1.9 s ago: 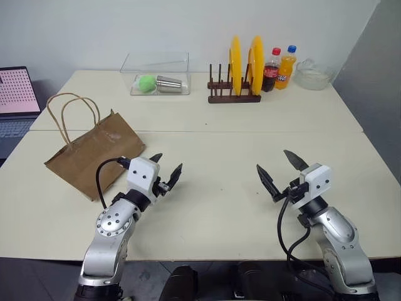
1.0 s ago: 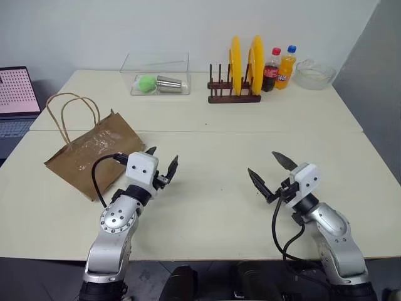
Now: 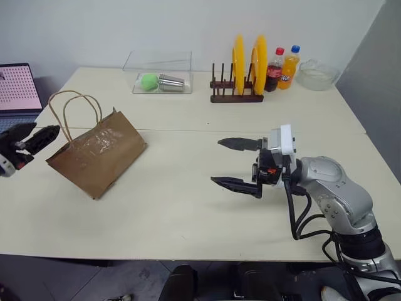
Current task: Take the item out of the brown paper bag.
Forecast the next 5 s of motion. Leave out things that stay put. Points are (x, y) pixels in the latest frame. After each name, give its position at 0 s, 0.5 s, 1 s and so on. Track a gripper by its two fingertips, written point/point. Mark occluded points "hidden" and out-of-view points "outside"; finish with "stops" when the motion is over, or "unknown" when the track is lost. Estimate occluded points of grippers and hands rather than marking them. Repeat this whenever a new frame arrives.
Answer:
brown paper bag: (96, 151) (93, 152) (93, 150) (101, 140) (160, 132) (200, 126) (209, 130) (208, 132) (206, 131) (203, 132) (202, 132)
left gripper: (36, 123)/(60, 127) (64, 112)/(80, 117) (75, 98)/(77, 100) (103, 79)/(105, 81) (164, 73)/(166, 75) (207, 72)/(209, 75) (219, 80)/(222, 83) (219, 84)/(221, 87) (212, 80)/(216, 94) (189, 85)/(196, 106) (160, 114)/(174, 133)
right gripper: (217, 142)/(211, 178) (218, 141)/(211, 179) (221, 141)/(212, 178) (226, 147)/(216, 182) (247, 149)/(230, 178) (261, 152)/(240, 177) (266, 154)/(243, 177) (266, 152)/(242, 175) (263, 150)/(239, 173) (262, 145)/(237, 169) (254, 119)/(232, 143)

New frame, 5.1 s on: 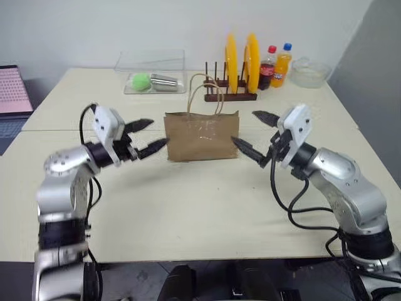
brown paper bag: (202, 132) (203, 134) (200, 139) (202, 150) (206, 172) (208, 180) (209, 179) (210, 178) (211, 169) (212, 166) (212, 165)
left gripper: (154, 121)/(170, 139) (161, 148)/(183, 167) (166, 172)/(186, 191) (173, 188)/(188, 213) (181, 193)/(185, 229) (194, 203)/(189, 238) (207, 202)/(204, 222) (221, 200)/(219, 207) (226, 179)/(226, 183) (227, 171)/(228, 174) (227, 169)/(228, 173)
right gripper: (252, 112)/(231, 137) (242, 95)/(231, 109) (230, 114)/(225, 120) (227, 136)/(226, 143) (229, 159)/(229, 177) (241, 181)/(237, 212) (249, 193)/(243, 225) (257, 205)/(249, 239) (246, 202)/(240, 236) (229, 200)/(229, 232) (230, 200)/(228, 219)

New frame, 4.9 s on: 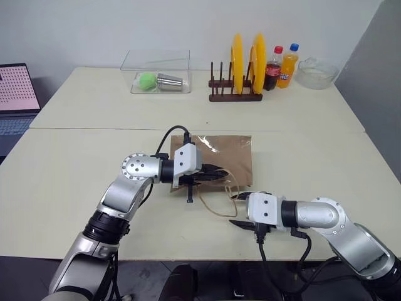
brown paper bag: (212, 166) (211, 164) (216, 161) (216, 158) (215, 155) (214, 157) (215, 157) (215, 159) (212, 158) (206, 148) (209, 155)
white jar with blue label: hidden hidden hidden (214, 159) (213, 159) (212, 159) (213, 159) (213, 161) (211, 161) (202, 155) (214, 63)
left gripper: (227, 171)/(228, 174) (228, 163)/(230, 166) (233, 129)/(235, 131) (230, 93)/(231, 96) (229, 93)/(230, 95) (230, 99)/(231, 102) (227, 92)/(229, 94) (227, 90)/(228, 92) (223, 90)/(225, 93) (206, 84)/(208, 87) (205, 87)/(207, 90)
right gripper: (231, 198)/(229, 221) (227, 211)/(227, 214) (230, 212)/(230, 214) (234, 213)/(235, 215) (231, 207)/(232, 221) (251, 185)/(247, 210) (218, 160)/(215, 182) (206, 152)/(205, 174) (203, 152)/(204, 173) (200, 145)/(201, 169) (219, 49)/(203, 85)

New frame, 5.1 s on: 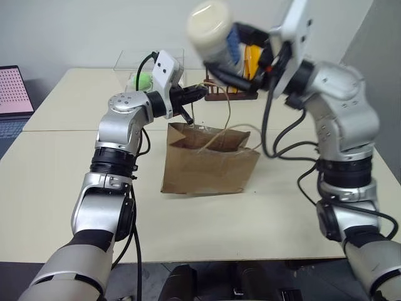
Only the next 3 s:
brown paper bag: (210, 157) (197, 156) (196, 155) (196, 154) (197, 153) (199, 151) (200, 150)
white jar with blue label: (218, 41) (287, 118) (284, 146) (282, 152) (281, 163) (281, 173) (282, 176)
left gripper: (206, 88)/(207, 92) (205, 88)/(206, 91) (203, 87)/(205, 90) (203, 88)/(204, 90) (191, 85)/(198, 96) (153, 103)/(175, 121) (123, 139)/(152, 148)
right gripper: (224, 25)/(204, 64) (285, 108)/(276, 129) (287, 129)/(278, 152) (289, 126)/(282, 152) (278, 133)/(263, 161) (268, 148)/(246, 171) (283, 152)/(257, 171)

